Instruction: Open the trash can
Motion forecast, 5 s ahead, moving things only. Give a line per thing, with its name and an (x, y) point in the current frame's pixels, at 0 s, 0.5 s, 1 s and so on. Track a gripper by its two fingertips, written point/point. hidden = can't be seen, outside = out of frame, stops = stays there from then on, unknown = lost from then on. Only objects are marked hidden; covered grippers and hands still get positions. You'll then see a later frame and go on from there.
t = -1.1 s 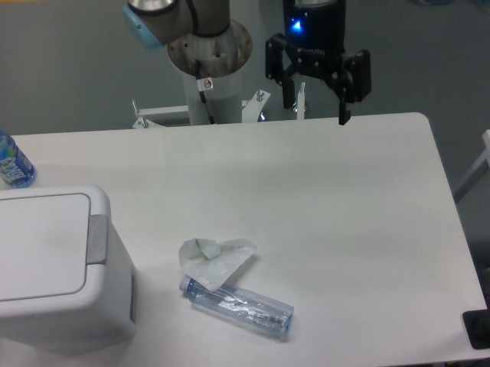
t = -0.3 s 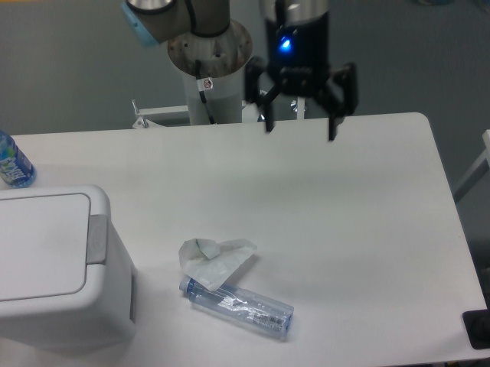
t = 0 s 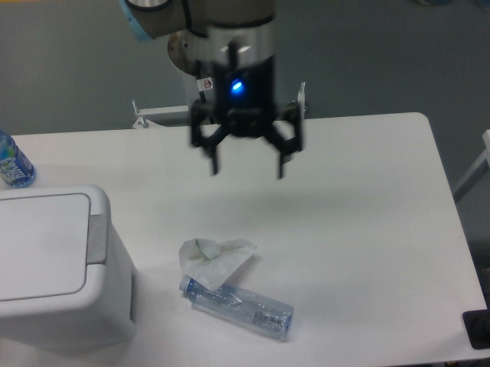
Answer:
gripper: (280, 176)/(219, 175) (187, 219)/(125, 209) (180, 240)/(118, 231) (173, 249)/(113, 240) (170, 253)/(110, 244) (169, 251)/(107, 242) (160, 251)/(99, 241) (161, 253)/(100, 243) (162, 255)/(101, 245) (164, 252)/(101, 241) (271, 216)/(206, 217)

